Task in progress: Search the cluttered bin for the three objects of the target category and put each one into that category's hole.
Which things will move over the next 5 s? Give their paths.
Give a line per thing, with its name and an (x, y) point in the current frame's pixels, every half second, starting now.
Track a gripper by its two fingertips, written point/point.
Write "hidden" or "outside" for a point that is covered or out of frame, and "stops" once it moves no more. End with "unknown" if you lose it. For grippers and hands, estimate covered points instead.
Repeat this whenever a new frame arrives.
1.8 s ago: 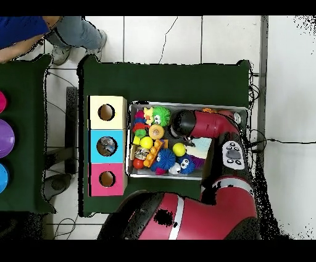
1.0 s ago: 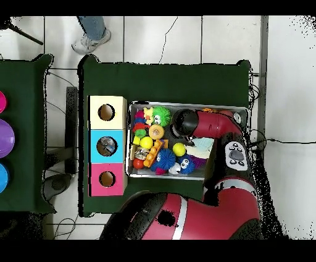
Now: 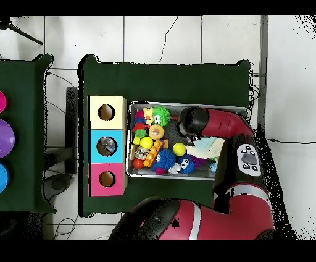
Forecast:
yellow ball: (179, 149) (179, 149) (179, 149) hidden hidden hidden hidden (182, 146) (180, 145) (173, 145) hidden
gripper: (195, 130)/(195, 130) (193, 126)/(196, 134) (187, 123)/(192, 130) (179, 130)/(183, 138) (183, 141)/(187, 149) (192, 141)/(196, 149) (195, 142)/(198, 150) (194, 141)/(195, 150) (191, 137)/(192, 146) (181, 134)/(183, 143) (178, 132)/(181, 140)

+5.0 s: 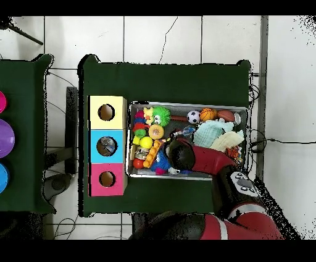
gripper: (178, 131)/(181, 139) (178, 138)/(182, 146) (179, 147)/(183, 155) (180, 147)/(183, 156) (178, 146)/(182, 155) (183, 126)/(187, 135) (187, 117)/(191, 126) (190, 116)/(194, 124) (191, 113)/(195, 122) (192, 113)/(196, 122) (195, 115)/(198, 124)

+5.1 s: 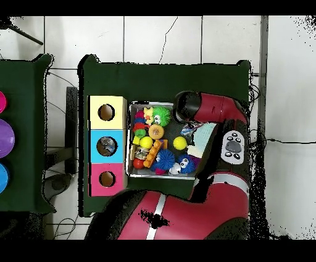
gripper: (195, 115)/(198, 124) (193, 114)/(196, 123) (186, 112)/(189, 121) (185, 112)/(189, 121) (185, 114)/(188, 122) (184, 115)/(187, 124) (185, 116)/(188, 124) (185, 116)/(188, 124) (186, 117)/(189, 125) (190, 120)/(193, 128) (191, 125)/(194, 133)

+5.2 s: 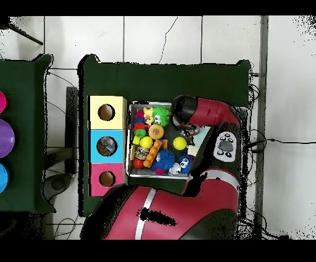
gripper: (195, 127)/(197, 134) (201, 131)/(201, 131) (199, 129)/(199, 129) (201, 127)/(201, 127) (201, 126)/(202, 130) (197, 125)/(200, 134) (191, 120)/(193, 129) (187, 121)/(190, 130) (187, 128)/(191, 136) (187, 128)/(190, 136) (191, 128)/(194, 137)

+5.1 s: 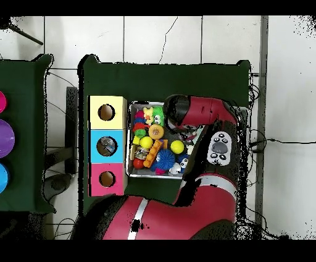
gripper: (190, 130)/(193, 138) (194, 122)/(197, 130) (191, 115)/(194, 124) (189, 113)/(191, 122) (185, 115)/(188, 124) (185, 117)/(188, 125) (186, 117)/(189, 126) (186, 119)/(189, 127) (185, 124)/(187, 133) (186, 129)/(188, 137) (189, 131)/(192, 140)

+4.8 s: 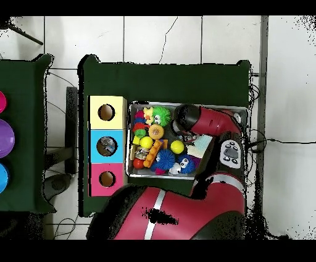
blue and silver foil wrapper: (188, 137) (191, 138) (193, 138) (195, 135) (195, 130) (195, 128) (196, 128) hidden hidden hidden hidden
gripper: (188, 130)/(191, 139) (192, 134)/(192, 137) (194, 134)/(194, 135) (194, 131)/(194, 132) (193, 125)/(193, 125) (191, 123)/(191, 123) (194, 121)/(194, 122) (195, 119)/(195, 120) (176, 125)/(177, 126) (159, 132)/(160, 133) (154, 135)/(155, 136)

